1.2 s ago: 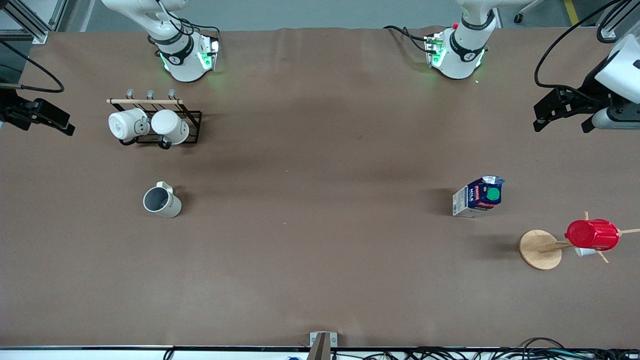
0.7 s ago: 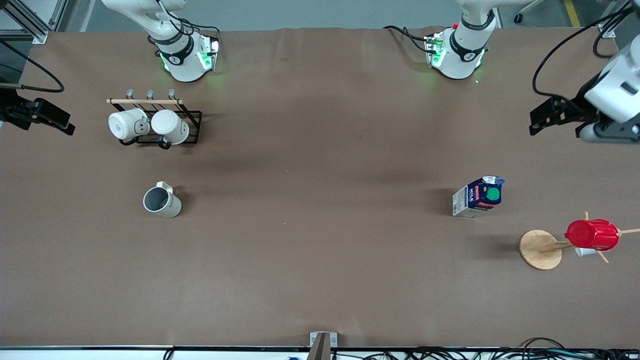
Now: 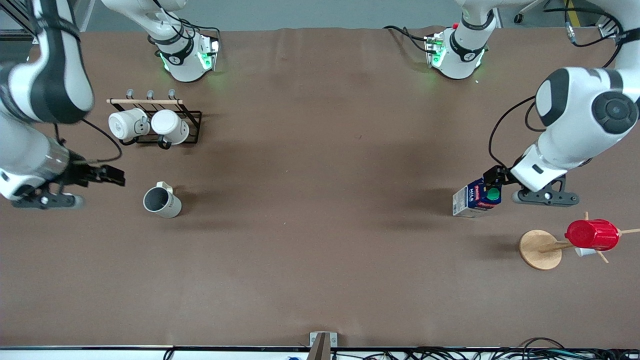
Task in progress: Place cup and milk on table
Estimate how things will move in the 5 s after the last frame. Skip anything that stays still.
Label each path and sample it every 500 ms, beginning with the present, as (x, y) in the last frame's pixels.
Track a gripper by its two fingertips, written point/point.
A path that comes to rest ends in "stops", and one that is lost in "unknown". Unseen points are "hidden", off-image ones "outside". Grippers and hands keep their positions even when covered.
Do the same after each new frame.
grey mug: (162, 200) (162, 200) (162, 200) (162, 200) (177, 196) (248, 183) (293, 181) (315, 185) (323, 186) stops
blue and white milk carton: (477, 197) (477, 197) (478, 197) (480, 197) (482, 194) (463, 193) (427, 192) (387, 191) (364, 187) (352, 184) (352, 184)
robot's left gripper: (489, 188)/(522, 190) (475, 193)/(505, 194) (475, 194)/(497, 195) (481, 193)/(494, 194) (487, 191)/(499, 190) (467, 187)/(480, 186) (428, 191)/(441, 189) (383, 192)/(395, 188) (362, 185)/(373, 182) (347, 182)/(362, 179) (367, 192)/(399, 183)
robot's right gripper: (88, 183)/(122, 182) (114, 204)/(144, 200) (131, 202)/(157, 198) (144, 203)/(156, 201) (157, 198)/(158, 198) (235, 184)/(236, 184) (296, 182)/(298, 182) (312, 183)/(316, 184) (286, 183)/(311, 190) (185, 166)/(217, 178) (61, 141)/(99, 148)

